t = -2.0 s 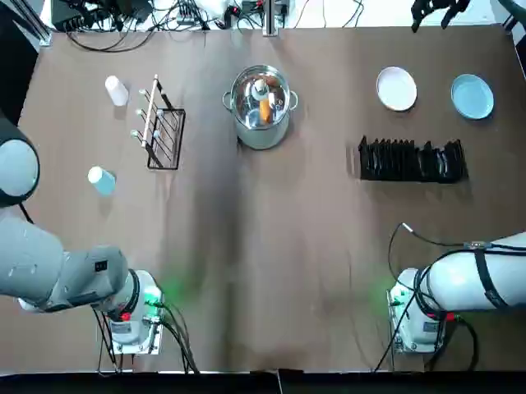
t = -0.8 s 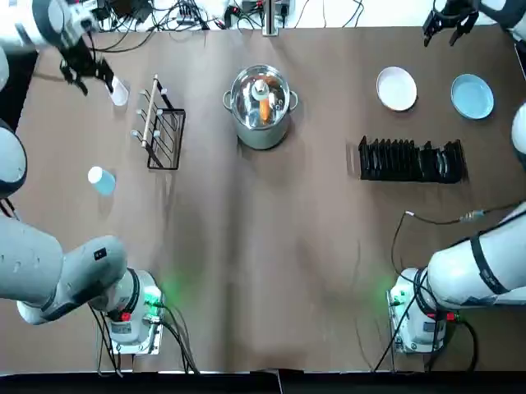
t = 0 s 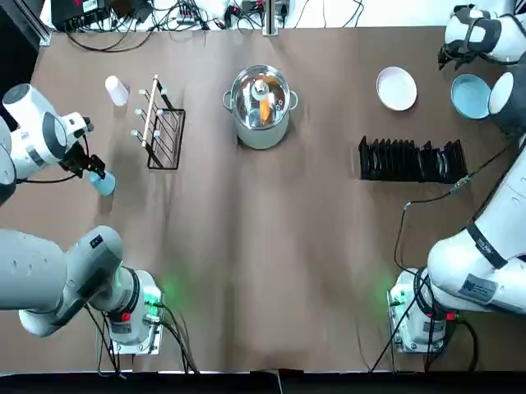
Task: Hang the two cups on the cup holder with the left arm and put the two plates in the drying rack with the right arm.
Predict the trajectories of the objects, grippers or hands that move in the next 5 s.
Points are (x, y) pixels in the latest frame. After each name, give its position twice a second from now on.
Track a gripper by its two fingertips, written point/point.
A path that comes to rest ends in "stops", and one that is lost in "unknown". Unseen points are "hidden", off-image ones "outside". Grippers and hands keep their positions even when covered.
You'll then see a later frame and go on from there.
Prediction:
light blue cup: (102, 181) (102, 181) (103, 181) (102, 178) (97, 163) (102, 142) (108, 121) (114, 106) (121, 101) (129, 96) (131, 97)
light blue plate: (473, 96) (473, 96) (472, 95) (471, 92) (472, 94) (472, 94) (472, 94) (470, 92) (464, 86) (459, 80) (464, 71)
left gripper: (84, 179)/(104, 178) (95, 183)/(110, 180) (98, 185)/(112, 181) (95, 181)/(109, 178) (89, 165)/(103, 163) (94, 145)/(110, 142) (98, 124)/(117, 120) (103, 108)/(124, 104) (111, 104)/(130, 99) (118, 99)/(137, 93) (121, 100)/(140, 94)
right gripper: (440, 70)/(456, 70) (447, 82)/(460, 82) (452, 88)/(462, 89) (456, 87)/(463, 89) (461, 86)/(472, 85) (470, 92)/(477, 90) (478, 97)/(483, 94) (484, 97)/(486, 93) (482, 85)/(484, 80) (481, 72)/(483, 68) (486, 55)/(487, 52)

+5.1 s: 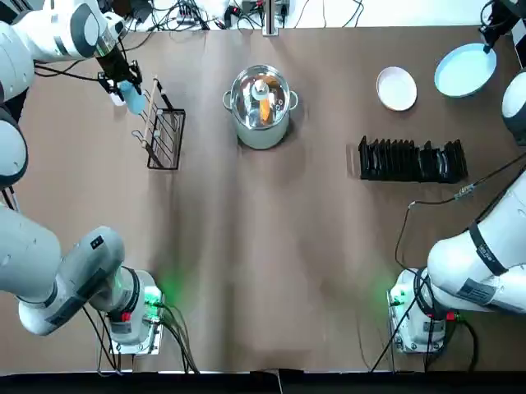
light blue cup: (131, 98) (132, 98) (132, 98) (131, 99) (131, 101) (133, 105) (135, 107) (137, 110) (140, 114) (142, 117) (143, 118)
light blue plate: (465, 70) (468, 90) (460, 109) (458, 128) (453, 141) (446, 140) (445, 144) (446, 148) (447, 151) stops
left gripper: (122, 100)/(141, 94) (122, 101)/(141, 94) (122, 101)/(141, 95) (122, 103)/(141, 96) (122, 105)/(141, 98) (124, 110)/(143, 102) (126, 112)/(144, 104) (121, 104)/(141, 96) (112, 88)/(134, 81) (104, 73)/(128, 65) (88, 64)/(113, 64)
right gripper: (487, 53)/(488, 49) (485, 68)/(488, 64) (476, 84)/(480, 82) (475, 104)/(478, 102) (468, 119)/(471, 117) (461, 117)/(464, 115) (457, 120)/(461, 118) (447, 113)/(453, 111) (433, 100)/(443, 97) (419, 86)/(433, 83) (411, 82)/(422, 85)

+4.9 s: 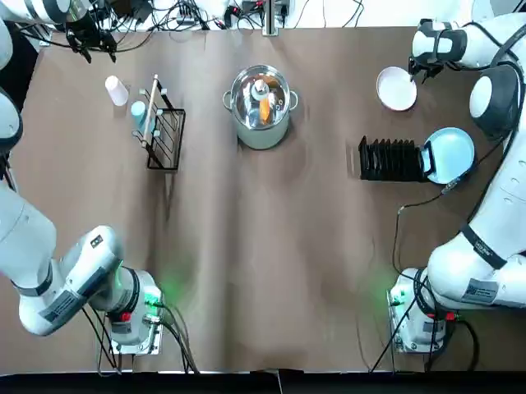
white cup: (117, 90) (117, 90) (117, 90) (116, 87) (116, 84) (117, 80) (126, 76) (132, 77) (137, 80) (142, 85) (145, 90)
white plate: (396, 89) (402, 83) (398, 88) (408, 82) (418, 77) (428, 77) (439, 100) (441, 120) (436, 138) (433, 142) (429, 146)
left gripper: (90, 63)/(114, 62) (82, 70)/(105, 71) (99, 80)/(118, 80) (101, 80)/(120, 78) (103, 80)/(121, 77) (107, 79)/(124, 75) (116, 77)/(133, 71) (123, 79)/(140, 71) (128, 82)/(145, 75) (133, 87)/(151, 80) (132, 86)/(152, 78)
right gripper: (411, 81)/(422, 84) (409, 90)/(418, 93) (411, 91)/(417, 93) (424, 80)/(430, 80) (438, 69)/(442, 68) (451, 64)/(454, 61) (462, 84)/(465, 81) (461, 101)/(465, 99) (454, 116)/(457, 114) (449, 121)/(453, 120) (444, 126)/(448, 124)

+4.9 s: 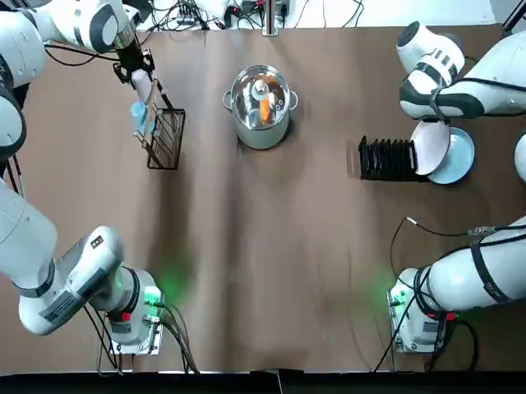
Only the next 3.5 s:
white cup: (144, 87) (147, 98) stops
left gripper: (135, 89)/(153, 81) (125, 78)/(148, 68) (106, 52)/(134, 51) outside outside outside outside outside
right gripper: (445, 125)/(449, 123) (438, 128)/(445, 127) (428, 126)/(445, 126) (425, 100)/(439, 97) (424, 65)/(437, 61) (425, 31)/(442, 30) (425, 26)/(448, 25) (424, 21)/(453, 20)

